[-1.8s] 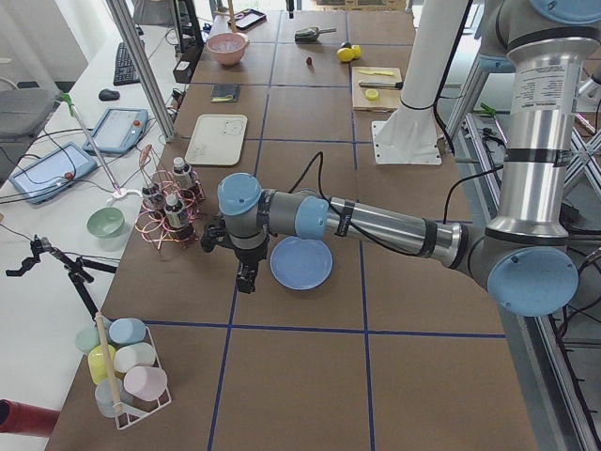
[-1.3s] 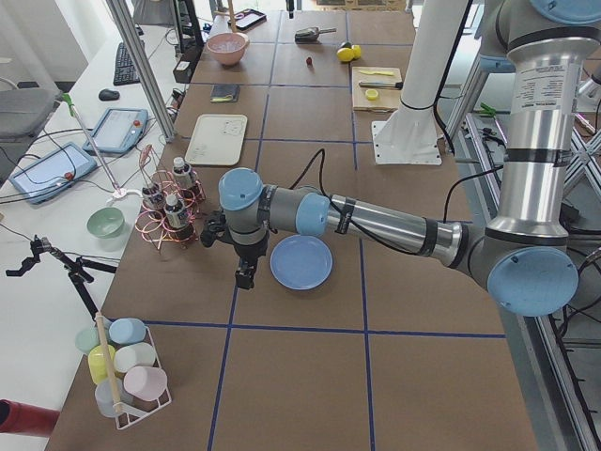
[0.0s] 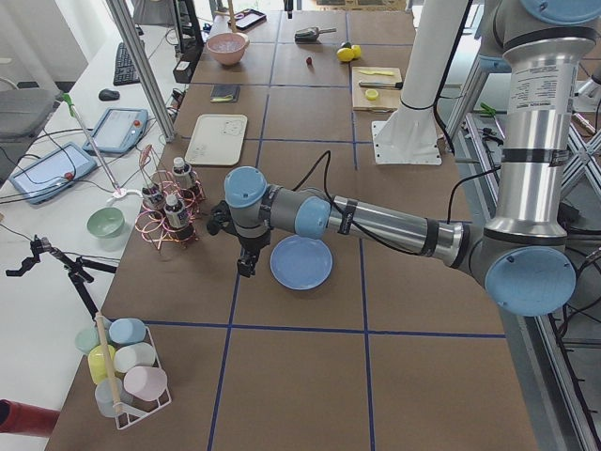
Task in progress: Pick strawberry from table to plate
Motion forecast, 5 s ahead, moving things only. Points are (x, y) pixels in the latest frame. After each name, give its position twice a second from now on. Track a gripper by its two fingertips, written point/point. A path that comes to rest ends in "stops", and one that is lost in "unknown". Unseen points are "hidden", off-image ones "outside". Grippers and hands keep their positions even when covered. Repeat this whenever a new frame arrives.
blue plate: (300, 262) (300, 262) (300, 262) (300, 262) (300, 262) (300, 254) (296, 222) (293, 190) (295, 170) (298, 154) (302, 138)
robot's left gripper: (252, 273)/(267, 245) (261, 286)/(274, 260) (272, 292)/(282, 267) (284, 297)/(293, 273) (291, 296)/(298, 277) (295, 288)/(296, 286) (294, 264)/(294, 262) (285, 221)/(285, 220) (289, 167)/(289, 166) (305, 149)/(305, 148) (302, 152)/(302, 151)

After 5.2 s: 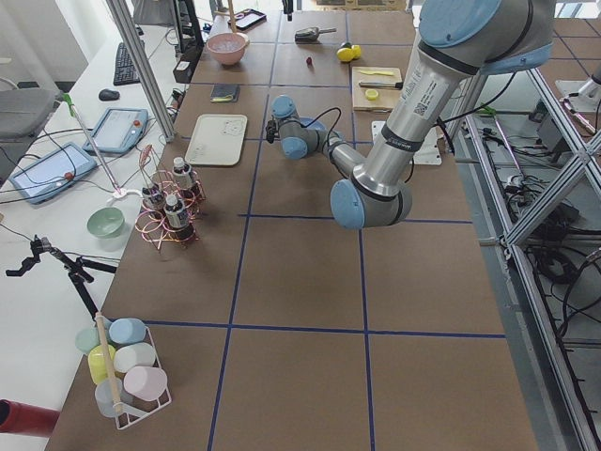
small red strawberry: (309, 61) (309, 61) (309, 61) (309, 61) (309, 61) (309, 61) (309, 61) (308, 61) (307, 60) (302, 74) (299, 93)
robot's left gripper: (302, 152)/(303, 151) (302, 154)/(303, 149) (289, 148)/(292, 127) (284, 145)/(287, 124) (281, 146)/(285, 124) (281, 146)/(284, 124) (281, 146)/(284, 124) (281, 146)/(284, 124) (281, 147)/(284, 125) (280, 150)/(284, 128) (277, 155)/(282, 132)
robot's right gripper: (290, 23)/(286, 16) (290, 24)/(286, 17) (290, 26)/(286, 19) (293, 37)/(290, 31) (300, 50)/(299, 43) (306, 58)/(305, 51) (309, 66)/(308, 59) (308, 67)/(307, 62) (307, 66)/(306, 63) (300, 70)/(300, 68) (297, 101)/(298, 99)

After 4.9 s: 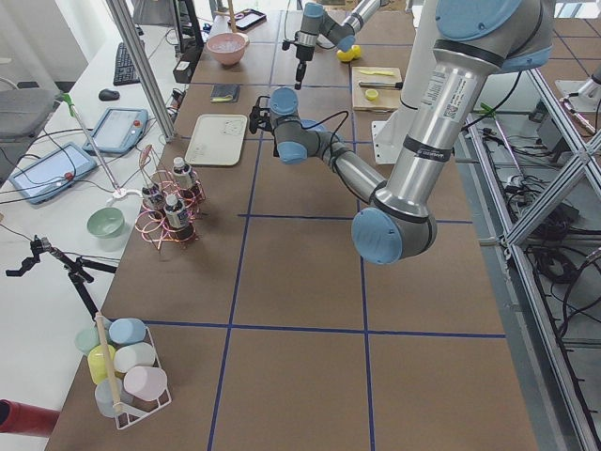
small red strawberry: (298, 86) (304, 116) hidden hidden hidden hidden hidden hidden (302, 136) stops
robot's left gripper: (278, 153)/(282, 131) (275, 159)/(281, 136) (275, 160)/(281, 138) (275, 161)/(281, 139) (275, 161)/(281, 139) (275, 161)/(281, 139) (275, 162)/(281, 140) (273, 162)/(279, 140) (258, 188)/(270, 167) (238, 223)/(257, 205) (214, 265)/(237, 245)
robot's right gripper: (296, 92)/(297, 91) (303, 122)/(305, 119) (303, 134)/(305, 131) (302, 138)/(304, 135) (302, 140)/(303, 136) (301, 140)/(303, 136) (301, 141)/(304, 135) (296, 134)/(301, 124) (290, 101)/(294, 91) (284, 72)/(285, 62) (283, 44)/(283, 35)

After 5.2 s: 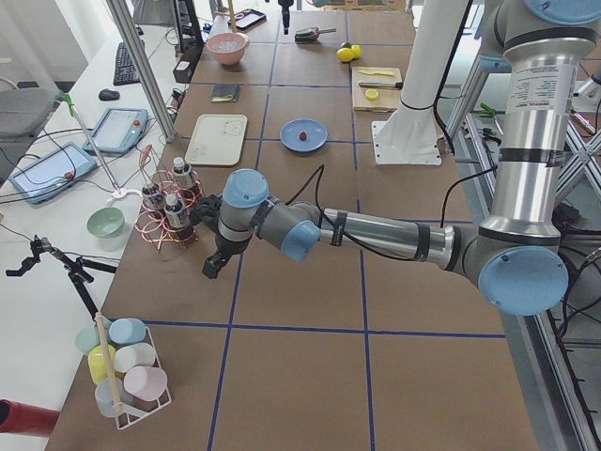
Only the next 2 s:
robot's left gripper: (214, 276)/(237, 254) (230, 309)/(250, 280) (245, 311)/(262, 280) (239, 309)/(258, 280) (238, 308)/(257, 279)
robot's right gripper: (286, 35)/(285, 27) (295, 14)/(293, 7) (302, 12)/(300, 5) stops

